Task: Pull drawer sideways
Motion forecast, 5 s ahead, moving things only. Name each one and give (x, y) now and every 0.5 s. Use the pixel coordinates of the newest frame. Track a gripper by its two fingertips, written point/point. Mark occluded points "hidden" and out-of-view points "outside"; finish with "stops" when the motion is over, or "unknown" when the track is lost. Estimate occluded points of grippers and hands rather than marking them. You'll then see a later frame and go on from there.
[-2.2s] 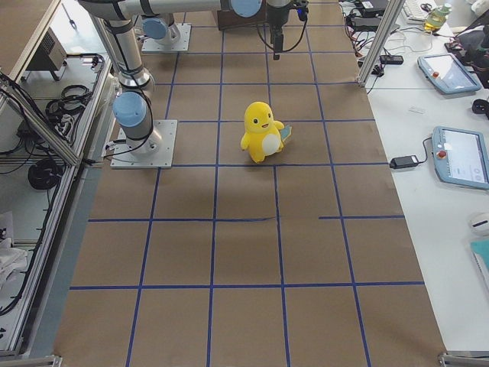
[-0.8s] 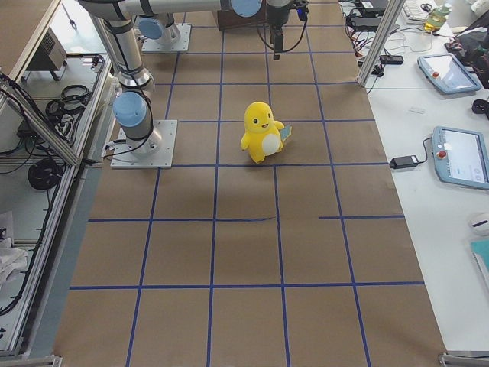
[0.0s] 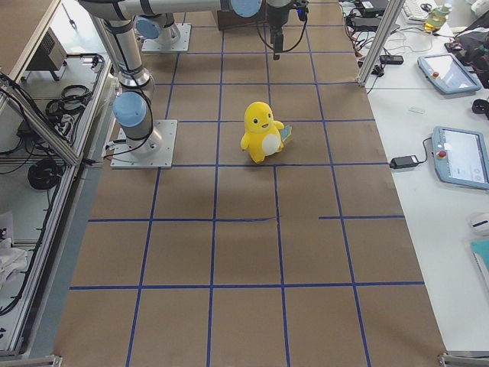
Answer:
robot's left gripper: (256, 1)/(254, 18) outside/(251, 13) outside/(251, 11) outside/(250, 9) outside/(252, 8) outside/(253, 5) stops

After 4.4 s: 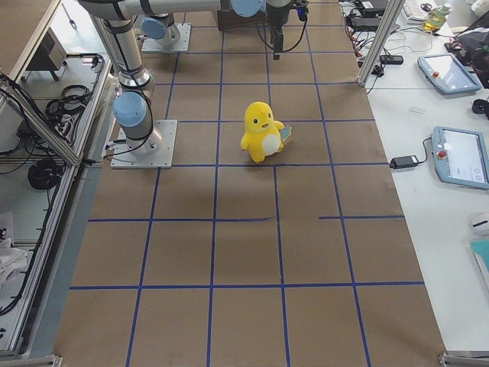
robot's left gripper: outside/(252, 4) outside/(252, 3) outside/(252, 3) outside/(253, 2) outside/(253, 4) (257, 2)/(255, 7) (258, 4)/(256, 9) (258, 5)/(256, 11) (259, 6)/(257, 12) stops

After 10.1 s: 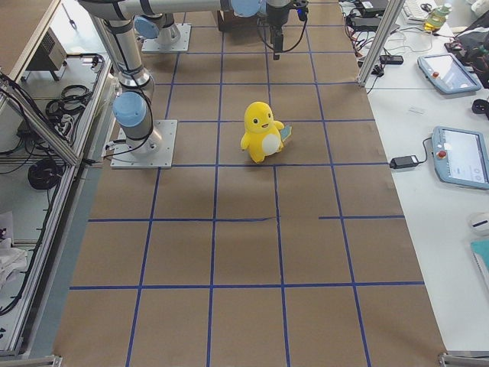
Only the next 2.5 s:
robot's left gripper: (262, 6)/(258, 20) (265, 10)/(262, 26) outside outside outside outside

